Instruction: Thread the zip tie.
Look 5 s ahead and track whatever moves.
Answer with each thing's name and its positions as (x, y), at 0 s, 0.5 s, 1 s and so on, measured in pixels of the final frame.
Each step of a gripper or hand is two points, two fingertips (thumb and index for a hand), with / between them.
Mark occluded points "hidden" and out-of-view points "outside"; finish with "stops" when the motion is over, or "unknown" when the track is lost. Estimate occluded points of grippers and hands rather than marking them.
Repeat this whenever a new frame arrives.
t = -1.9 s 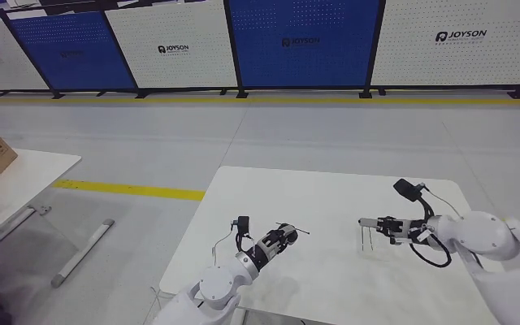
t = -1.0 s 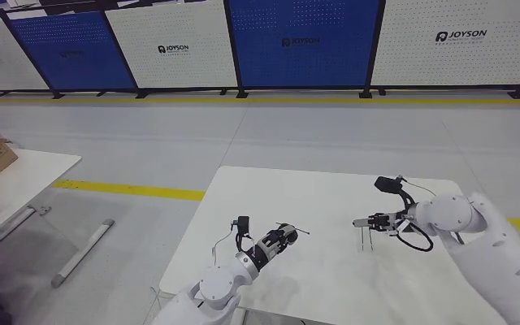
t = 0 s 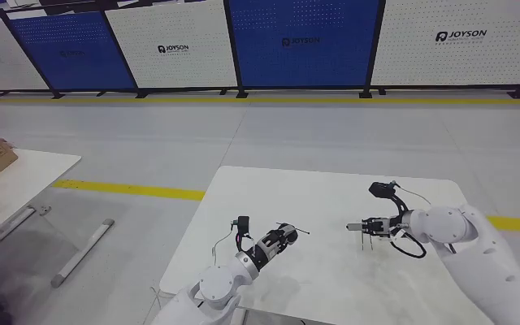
robot's right gripper: (347, 227)/(378, 228) (352, 222)/(384, 223) (353, 227)/(388, 227) (354, 223)/(388, 226) (354, 220)/(387, 223) (361, 224)/(380, 227) (365, 229)/(376, 231) (364, 231)/(376, 234) (363, 232)/(373, 234) (368, 231)/(368, 231) (371, 226)/(371, 226)

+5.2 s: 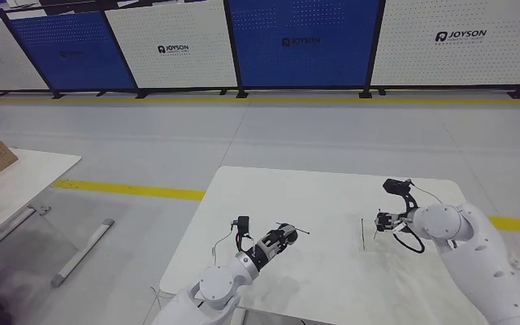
black zip tie 2: (377, 223) (372, 217) (375, 216) (379, 214) (380, 216) (379, 217) (372, 217) (370, 217) (366, 217) (355, 218) (349, 220)
robot's right gripper: (374, 222)/(374, 222) (370, 215)/(370, 215) (375, 211)/(375, 211) (375, 211)/(375, 211) (380, 208)/(380, 208) (377, 212)/(377, 212) (368, 212)/(368, 212) (368, 211)/(369, 211) (368, 211)/(369, 211) (348, 213)/(348, 213) (343, 214)/(344, 214)

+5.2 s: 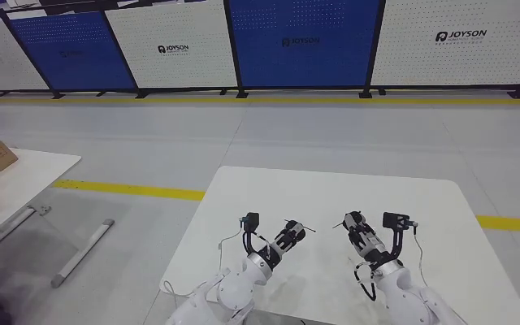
black zip tie 2: (347, 220) (344, 222) (342, 224) (338, 225) (335, 225) (334, 224) (333, 225) (331, 226) (330, 226) stops
robot's right gripper: (345, 213)/(345, 213) (342, 218)/(342, 218) (338, 218)/(338, 218) (337, 220)/(337, 220) (334, 219)/(334, 219) (333, 218)/(333, 218) (333, 219)/(334, 219) (330, 219)/(330, 219) stops

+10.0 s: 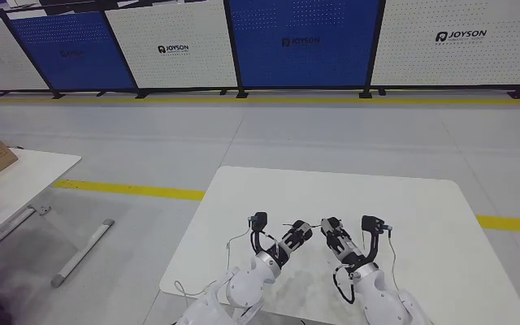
black handbag: hidden (4, 100) (19, 89) (29, 95) (76, 88) (107, 85) (134, 89) (161, 93) (181, 92) (198, 90) (242, 88)
human hand on the left: outside outside outside outside (11, 80)/(7, 89) (37, 88)/(33, 97) (67, 86)/(63, 96) (97, 83)/(92, 91) (134, 82)/(129, 91) (173, 83)/(168, 93) (216, 56)/(211, 64)
human hand on the right: outside outside outside outside (68, 62)/(72, 63) (89, 59)/(93, 60) (119, 60)/(122, 61) (149, 62)/(152, 64) outside outside outside

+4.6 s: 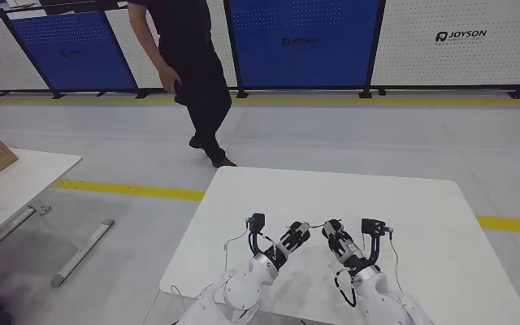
black handbag: (201, 89) (252, 88) (303, 87) (325, 87) (334, 91) (360, 100) (387, 110) (385, 111) (375, 110) (365, 108) (365, 111)
human hand on the left: (180, 83)/(175, 93) (225, 49)/(220, 57) (270, 14)/(264, 20) (310, 1)/(307, 6) (341, 1)/(344, 7) (349, 1)/(352, 5) (358, 0)/(361, 4) (340, 0)/(343, 3) (316, 0)/(318, 3) (291, 0)/(294, 2) outside
human hand on the right: outside outside (310, 54)/(314, 54) outside outside outside (397, 71)/(401, 73) (387, 70)/(390, 72) (373, 69)/(376, 71) (360, 67)/(362, 69) (367, 70)/(369, 72)
robot's right gripper: (324, 222)/(324, 222) (322, 223)/(322, 223) (316, 222)/(327, 224) (316, 229)/(343, 233) (315, 234)/(348, 230) (314, 236)/(347, 230) (314, 235)/(345, 230) (310, 235)/(343, 231) (312, 230)/(329, 227) (312, 228)/(326, 225) (313, 227)/(324, 225)

